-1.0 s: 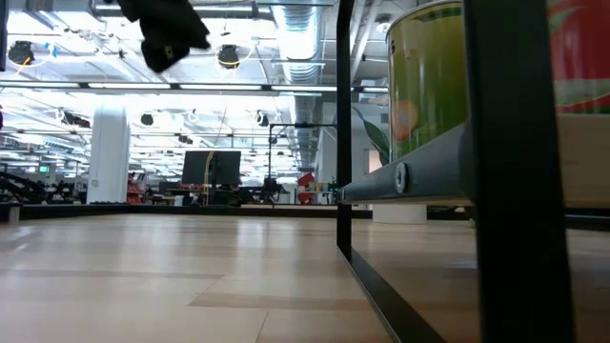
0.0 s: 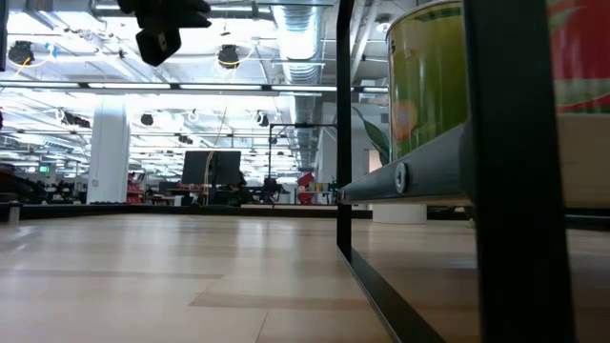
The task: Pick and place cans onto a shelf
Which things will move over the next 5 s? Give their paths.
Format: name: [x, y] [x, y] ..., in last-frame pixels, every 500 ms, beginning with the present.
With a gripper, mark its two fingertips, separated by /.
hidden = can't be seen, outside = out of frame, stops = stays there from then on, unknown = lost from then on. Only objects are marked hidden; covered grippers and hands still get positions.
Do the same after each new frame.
red-labelled can: [570, 53] [569, 53] [568, 52] [560, 52] [544, 52] [536, 53] stops
robot's left gripper: [209, 23]/[208, 13] [214, 51]/[213, 42] [215, 51]/[214, 42] [214, 52]/[213, 43] [214, 52]/[213, 43] [214, 52]/[213, 43] [178, 47]/[175, 37] [146, 13]/[138, 2] [159, 76]/[153, 69] [140, 69]/[131, 63] [144, 69]/[137, 63]
robot's right gripper: outside outside outside outside outside outside outside outside [539, 16]/[517, 30] [503, 87]/[488, 97] [508, 118]/[493, 127]

